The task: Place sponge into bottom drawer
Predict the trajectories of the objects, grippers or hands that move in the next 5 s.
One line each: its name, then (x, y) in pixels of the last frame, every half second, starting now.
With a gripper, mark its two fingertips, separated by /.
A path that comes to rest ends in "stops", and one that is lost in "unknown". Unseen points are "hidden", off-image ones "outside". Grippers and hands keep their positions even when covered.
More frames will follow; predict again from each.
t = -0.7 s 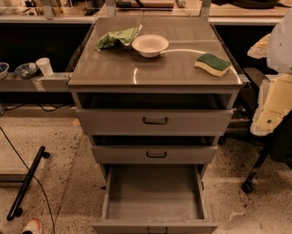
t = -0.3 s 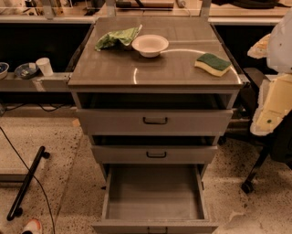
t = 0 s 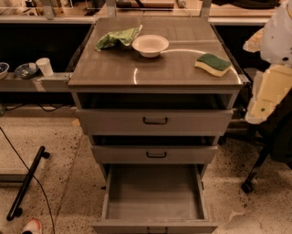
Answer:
green and yellow sponge: (213, 64) (213, 64) (213, 64) (213, 64) (213, 64) (212, 64) (210, 65) (207, 65) (219, 52) (249, 26) (262, 24)
robot gripper: (253, 120)/(245, 48) (241, 95)/(239, 38) (228, 78)/(232, 32) (215, 70)/(225, 31) (209, 75)/(221, 41) (207, 78)/(218, 48) (209, 76)/(216, 52) (211, 73)/(214, 56) (225, 63)/(227, 43) (256, 44)/(258, 15) (268, 46)/(271, 7)

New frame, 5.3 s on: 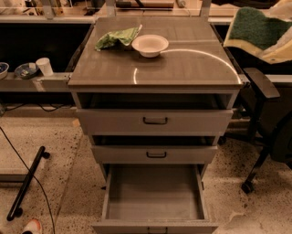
green and yellow sponge: (258, 33) (237, 57) (214, 107) (214, 108) (199, 132) (184, 158) (181, 167) (177, 170) (174, 181) (175, 194) (175, 199)
robot gripper: (264, 57)/(266, 14) (243, 81)/(244, 40) (219, 128)/(216, 92) (220, 129)/(216, 92) (204, 150)/(201, 118) (189, 174)/(186, 146) (185, 181)/(182, 155) (182, 182)/(178, 158) (180, 190)/(175, 169) (182, 203)/(176, 183) (181, 209)/(176, 190)

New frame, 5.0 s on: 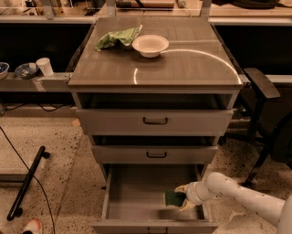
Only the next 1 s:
green and yellow sponge: (175, 199) (169, 199) (164, 199)
robot gripper: (181, 209)/(176, 190) (175, 207)/(171, 189) (169, 207)/(167, 190)

